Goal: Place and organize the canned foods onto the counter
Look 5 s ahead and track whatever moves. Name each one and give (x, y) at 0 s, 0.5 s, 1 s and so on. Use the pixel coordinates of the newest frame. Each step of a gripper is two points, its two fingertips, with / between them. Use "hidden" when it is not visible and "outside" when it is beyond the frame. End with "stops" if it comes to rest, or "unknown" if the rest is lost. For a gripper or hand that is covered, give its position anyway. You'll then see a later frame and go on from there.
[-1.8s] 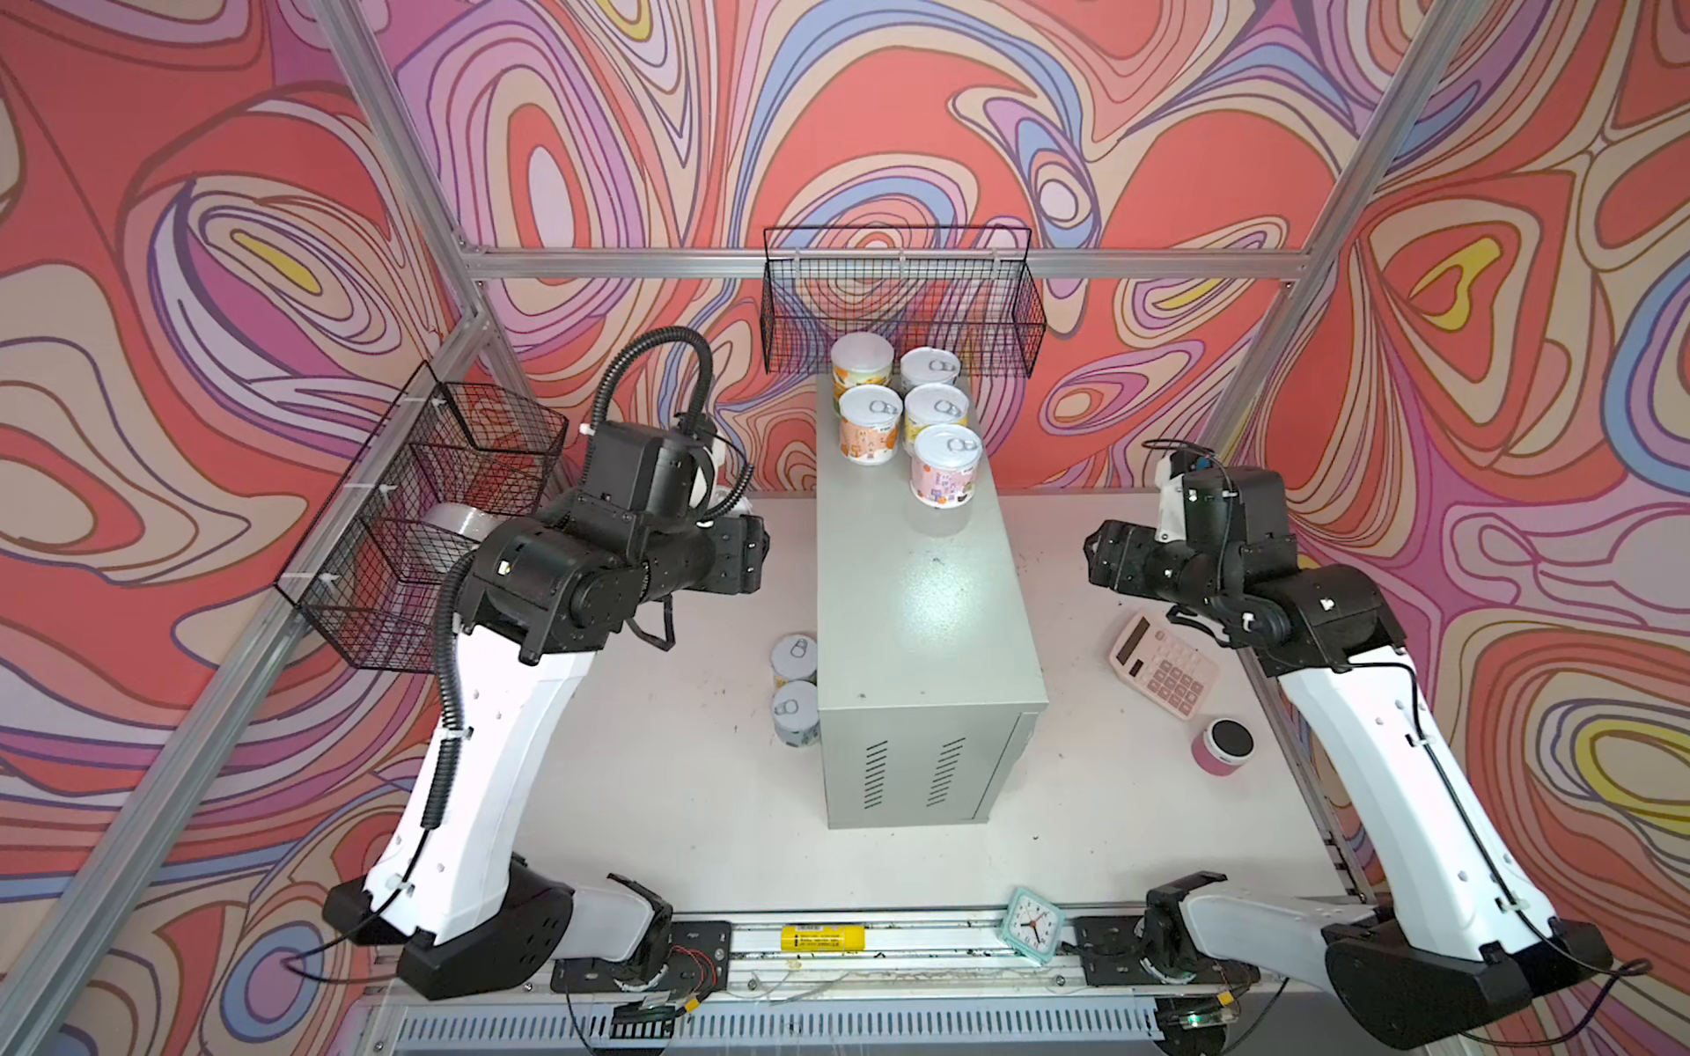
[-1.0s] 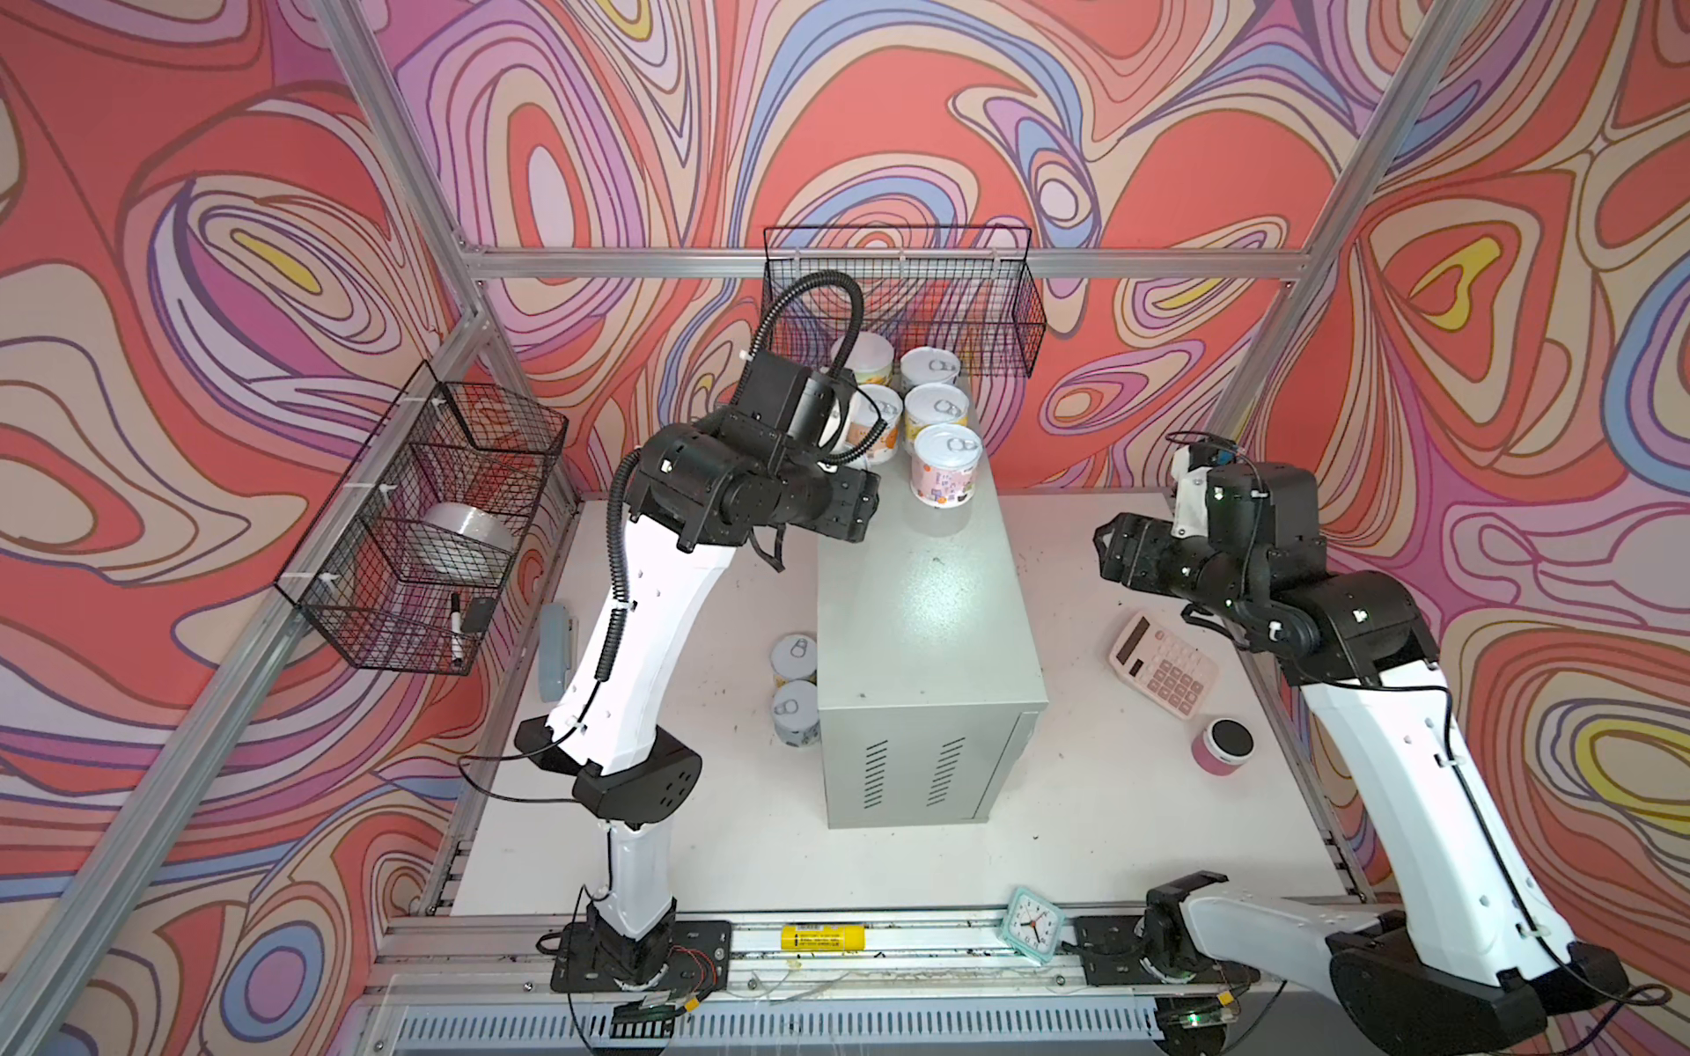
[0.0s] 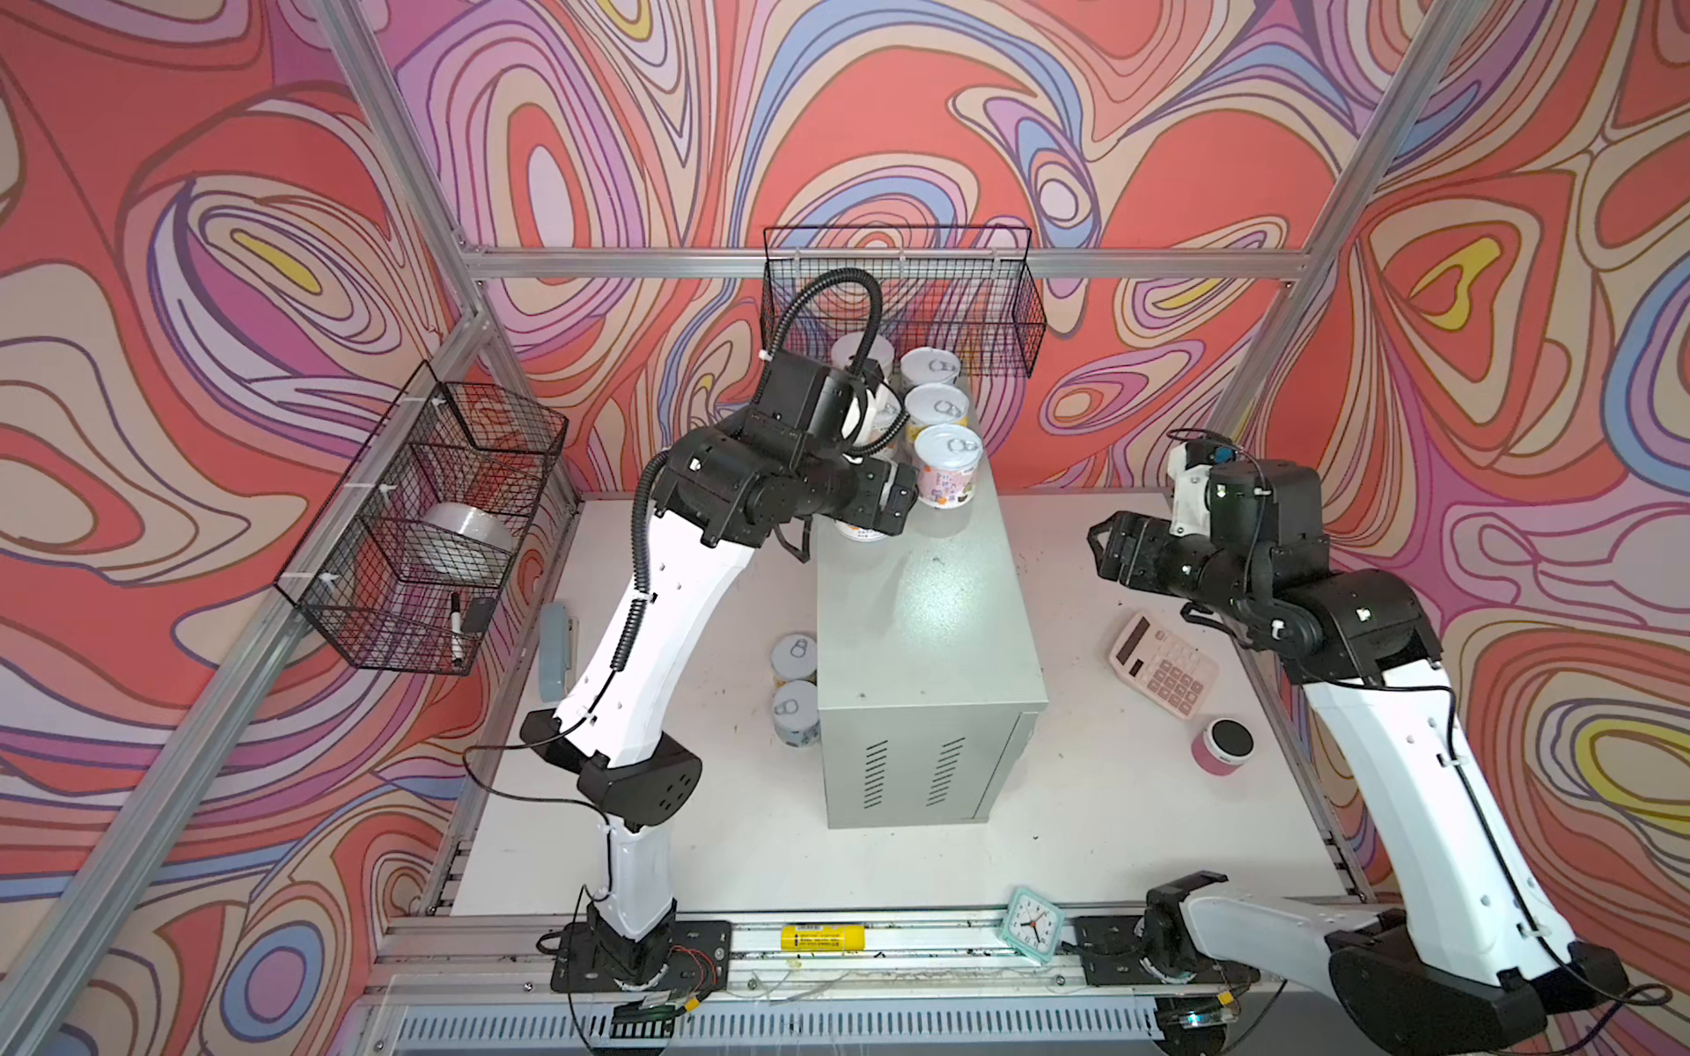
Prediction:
pink-labelled can: (861, 502) (866, 491) (869, 488) (873, 473) stops
robot's left gripper: (840, 471)/(916, 495) (811, 513)/(875, 536) (828, 509)/(877, 523) (840, 498)/(884, 509) (843, 491)/(889, 502) (789, 493)/(867, 511) (658, 578)/(744, 577) (679, 688)/(755, 684) (708, 718)/(776, 710) stops
robot's right gripper: (1092, 533)/(1153, 545) (1097, 513)/(1157, 526) (1094, 513)/(1154, 525) (1088, 510)/(1147, 522) (1081, 518)/(1139, 529) (1075, 539)/(1136, 551) (1065, 610)/(1132, 625) (1050, 675)/(1111, 698) (1004, 710)/(1064, 726) (991, 724)/(1050, 739) (987, 731)/(1044, 745)

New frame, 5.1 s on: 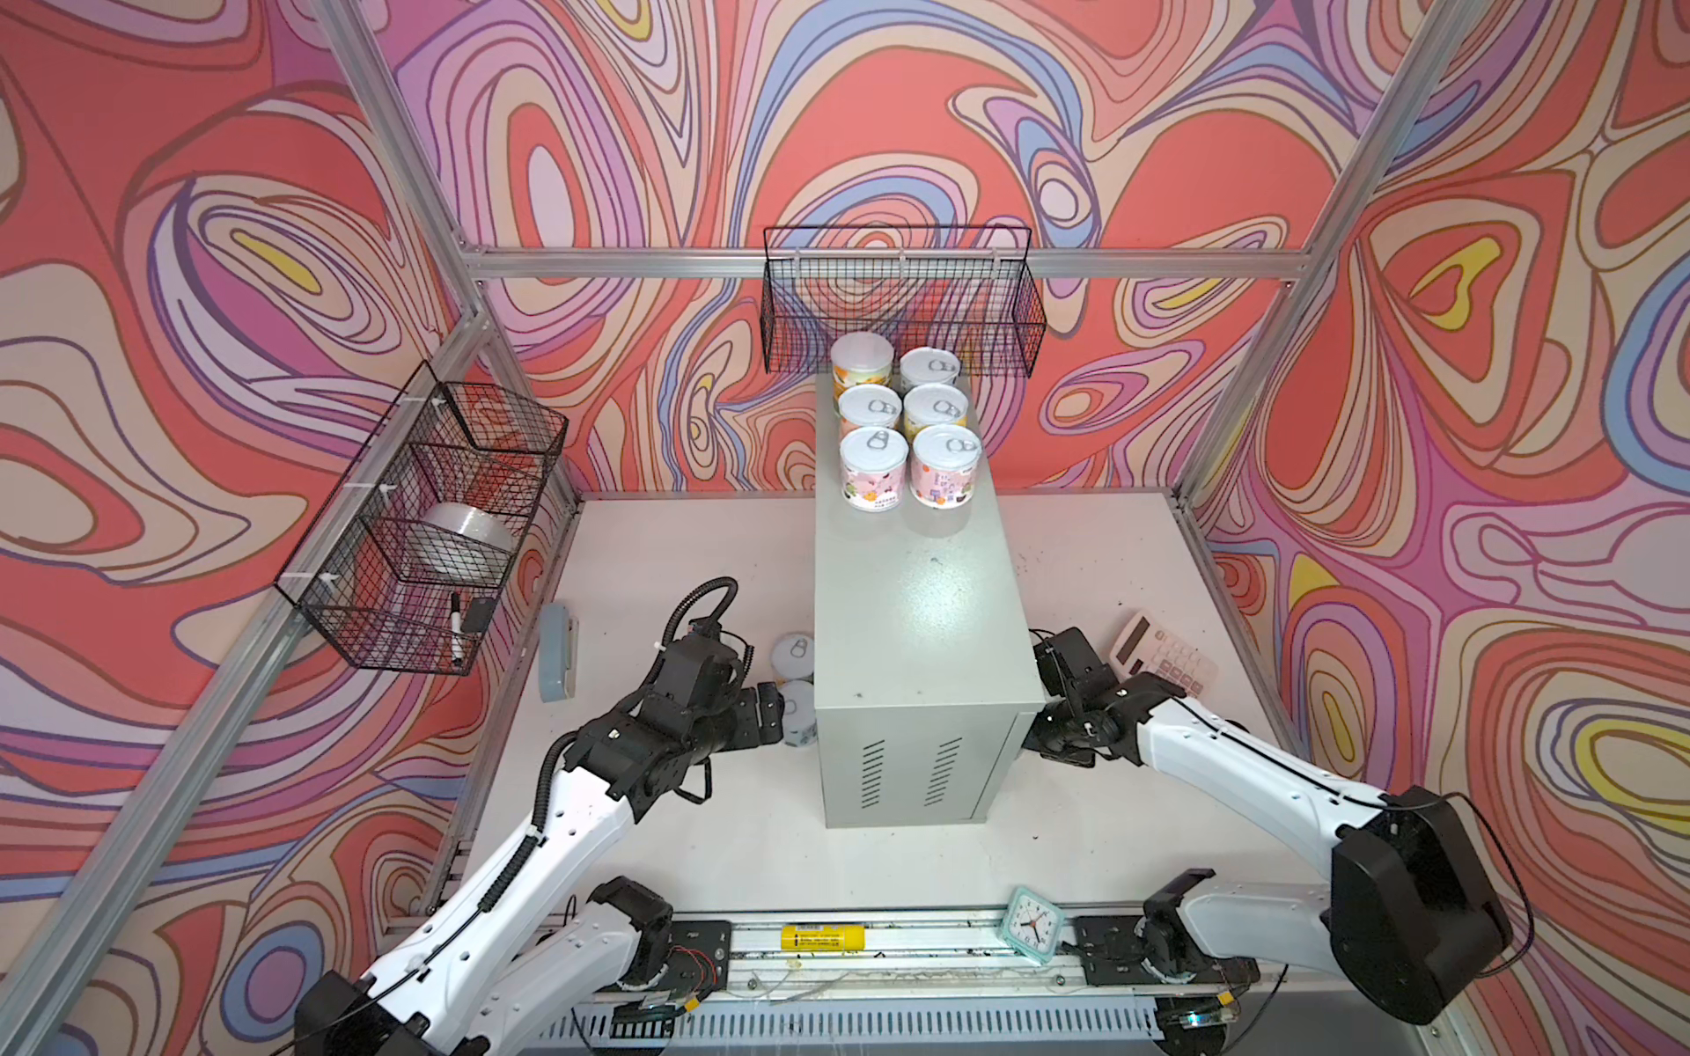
light blue-labelled can: hidden hidden (1024, 731) (1024, 731) (1042, 702) (1085, 605) (1067, 504) (998, 512) (969, 523) stops
robot's right gripper: (987, 731)/(1043, 745) (1006, 730)/(1067, 745) (999, 720)/(1054, 731) (1003, 720)/(1050, 730) (1021, 709)/(1072, 715) (1061, 608)/(1120, 611) (1038, 512)/(1098, 511) (968, 525)/(1027, 515) (938, 531)/(996, 518) (915, 527)/(988, 511) (954, 526)/(1024, 512)

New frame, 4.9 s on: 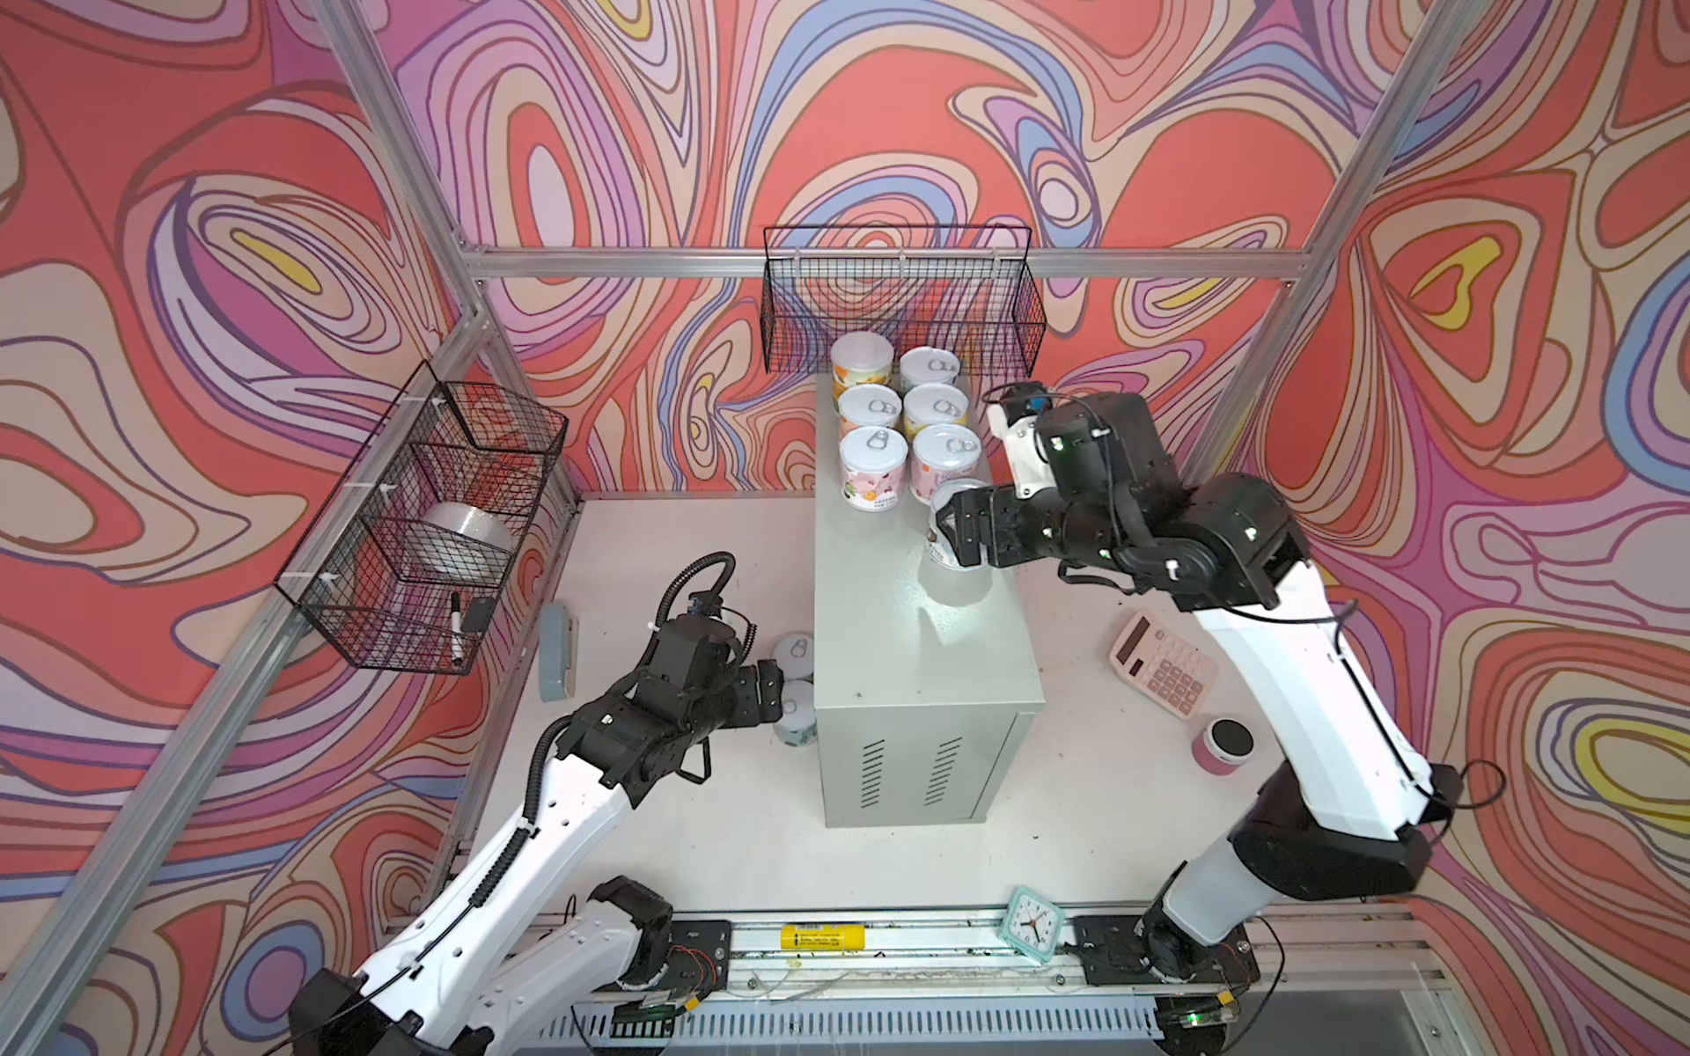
robot's left gripper: (715, 682)/(780, 677) (717, 682)/(780, 677) (718, 682)/(782, 677) (720, 682)/(783, 677) (719, 682)/(783, 677) (714, 702)/(782, 698) (737, 722)/(804, 723) (751, 729)/(814, 732) (756, 723)/(814, 726) (761, 710)/(814, 711) (765, 701)/(812, 701)
robot's right gripper: (940, 519)/(1013, 504) (957, 547)/(1008, 537) (952, 539)/(997, 531) (940, 540)/(983, 533) (939, 538)/(995, 528) (1048, 559)/(1117, 567) (1074, 581)/(1128, 608) (1066, 574)/(1118, 602) stops

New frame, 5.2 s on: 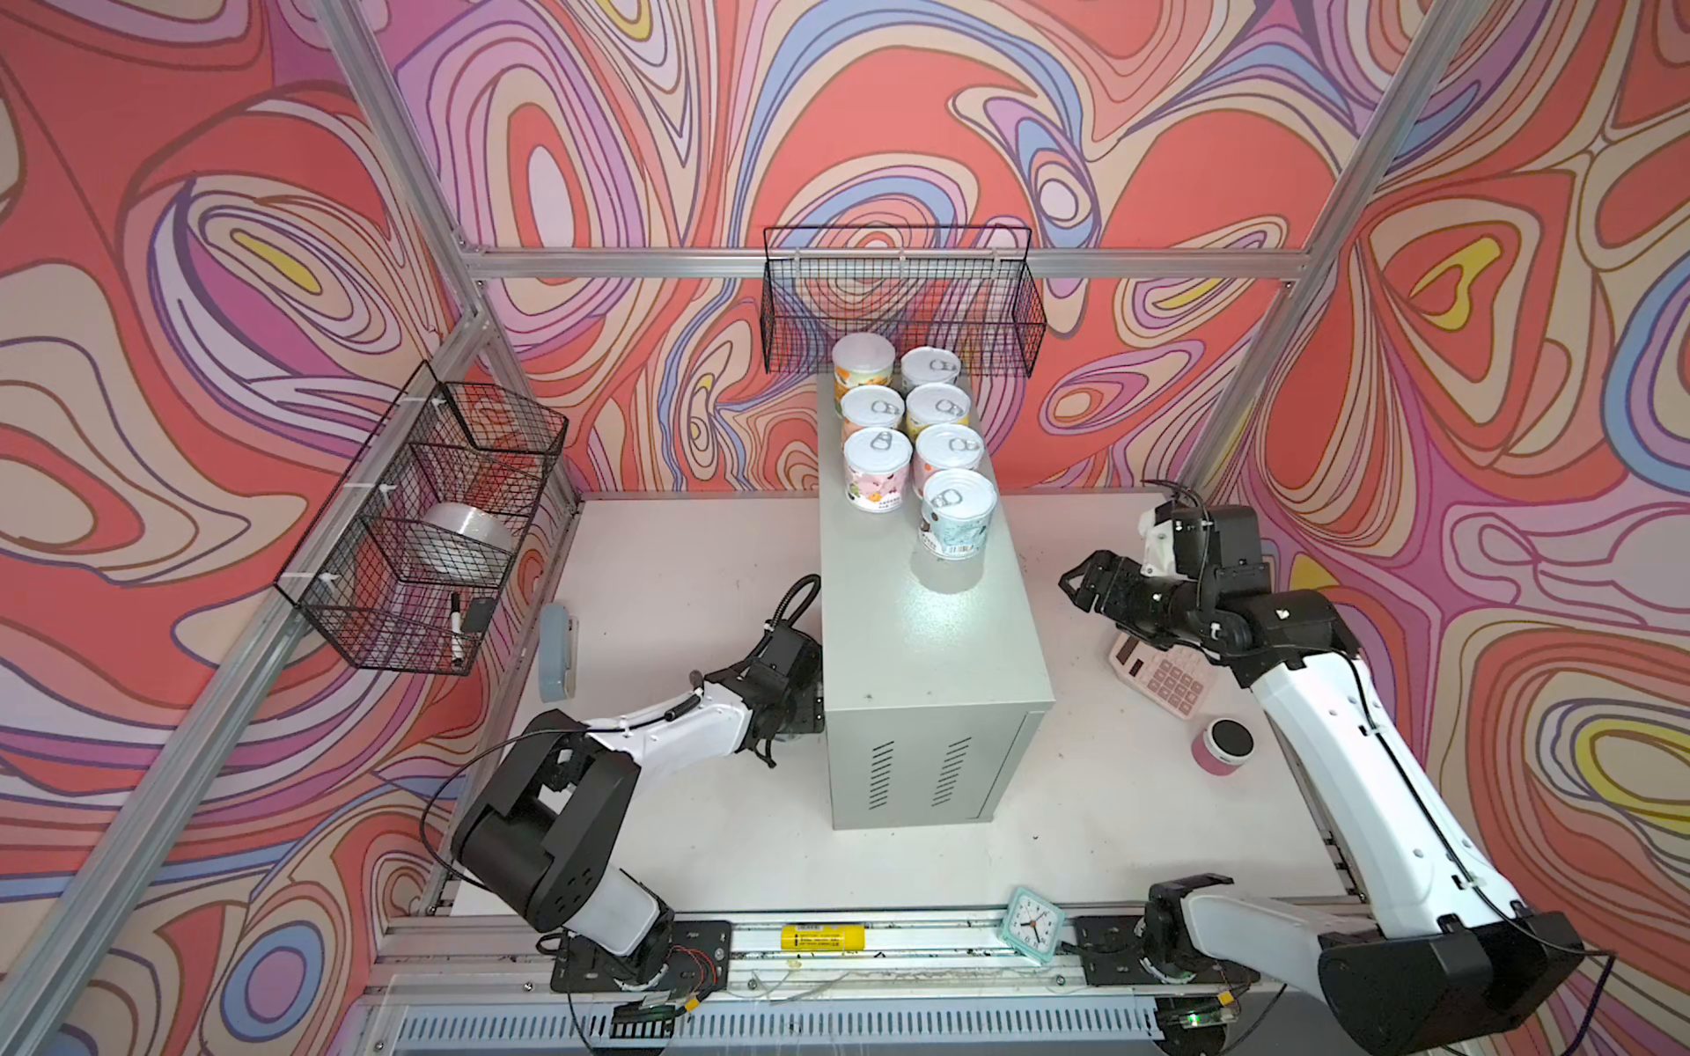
robot's left gripper: (761, 706)/(813, 706) (754, 715)/(810, 716) (747, 715)/(803, 717) (747, 715)/(803, 717) (747, 715)/(803, 717) (751, 708)/(799, 708) (739, 713)/(788, 714) (718, 699)/(772, 699) (686, 657)/(750, 655) (715, 559)/(784, 566) (811, 534)/(873, 551)
robot's right gripper: (1061, 581)/(1109, 607) (1019, 624)/(1068, 644) (1001, 627)/(1049, 642) (1002, 625)/(1050, 639) (1001, 624)/(1053, 638) (1005, 617)/(1058, 631) (1004, 619)/(1058, 633) (1009, 617)/(1064, 631) (1053, 595)/(1117, 609) (1084, 564)/(1155, 579) (1090, 549)/(1161, 563)

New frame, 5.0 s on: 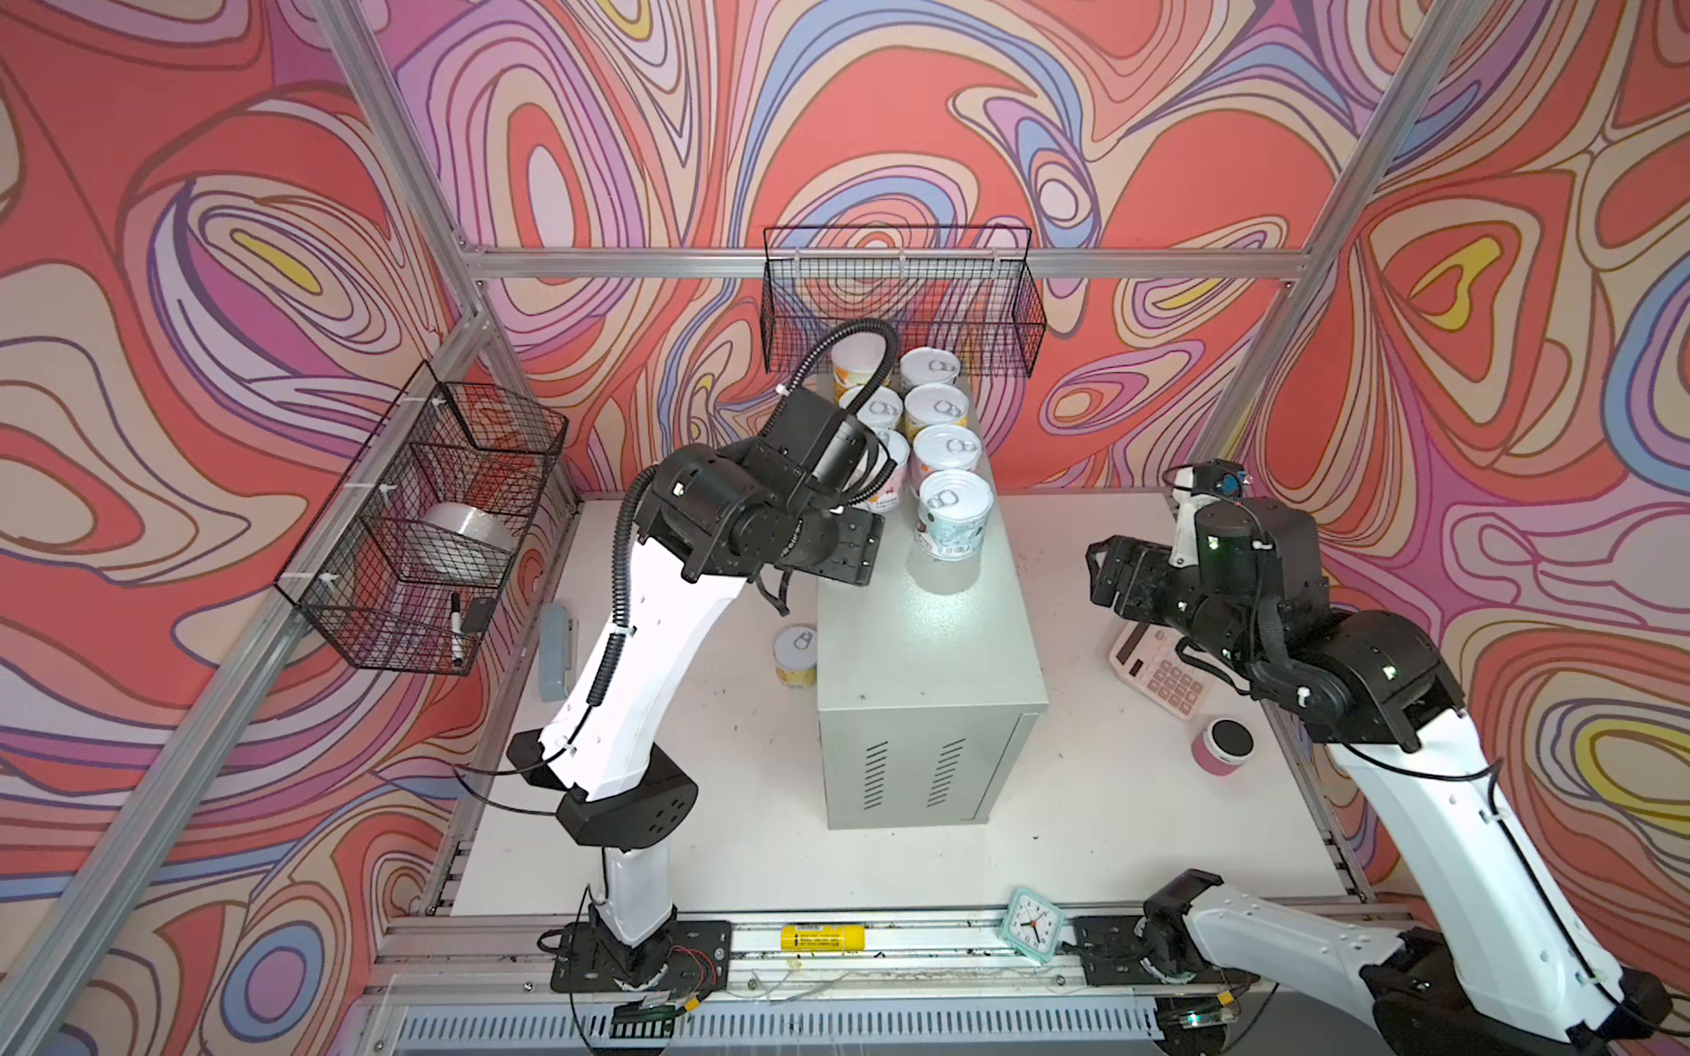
robot's left gripper: (809, 534)/(871, 550) (823, 527)/(892, 548) (821, 500)/(905, 529) (758, 542)/(839, 574) (782, 544)/(837, 562) (827, 535)/(869, 550) (844, 534)/(882, 548) (851, 537)/(889, 550) (729, 520)/(818, 537) (687, 621)/(766, 623) (698, 643)/(761, 631)
robot's right gripper: (1090, 551)/(1160, 565) (1081, 541)/(1155, 555) (1072, 539)/(1144, 553) (1058, 528)/(1122, 540) (1037, 531)/(1098, 542) (1036, 532)/(1098, 545) (1036, 537)/(1098, 550) (1036, 541)/(1098, 554) (1045, 557)/(1116, 569) (1031, 621)/(1095, 637) (999, 651)/(1057, 667)

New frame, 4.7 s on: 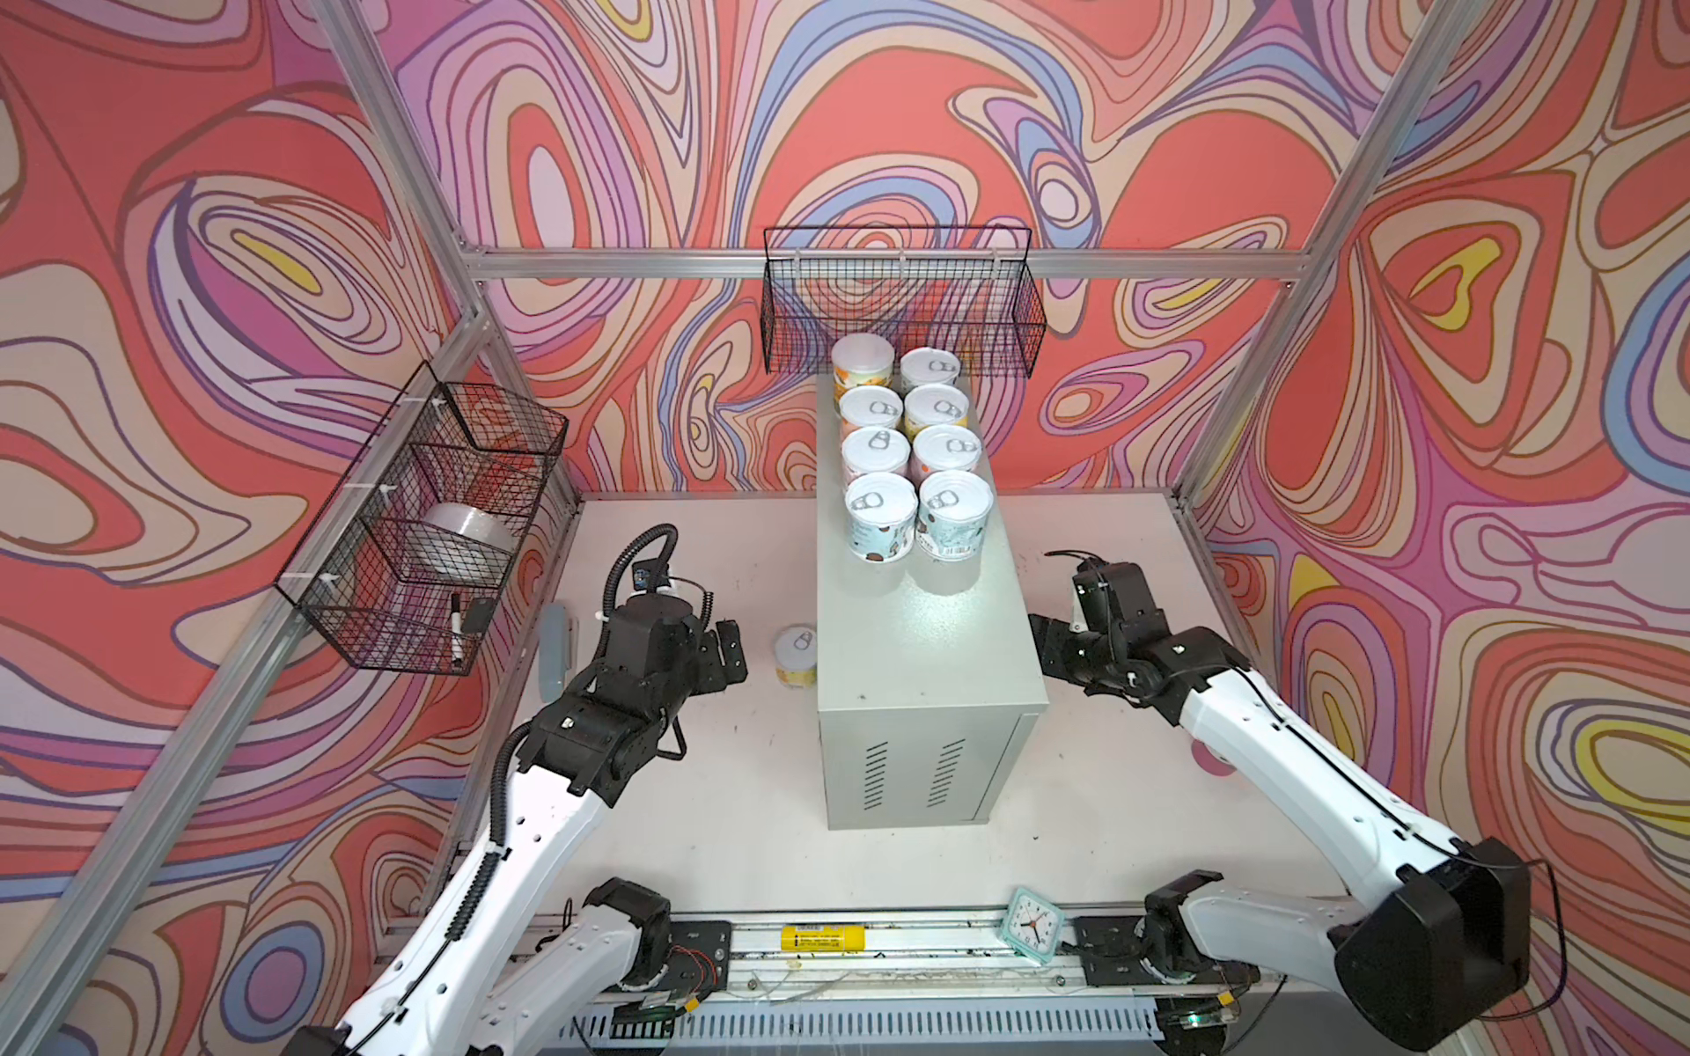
green-labelled can: hidden hidden hidden hidden hidden hidden hidden hidden (1100, 565) (1027, 569) (979, 570)
robot's left gripper: (667, 642)/(737, 630) (711, 642)/(771, 631) (730, 641)/(787, 632) (737, 640)/(791, 630) (740, 641)/(791, 631) (741, 654)/(789, 644) (736, 660)/(784, 651) (721, 655)/(778, 646) stops
robot's right gripper: (1011, 643)/(1072, 659) (990, 654)/(1047, 669) (977, 659)/(1031, 675) (975, 669)/(1029, 684) (998, 669)/(1049, 681) (1002, 668)/(1048, 677) (1034, 664)/(1086, 670) (1112, 571)/(1176, 578) (1098, 551)/(1159, 555) (988, 559)/(1047, 549) (949, 576)/(1010, 560)

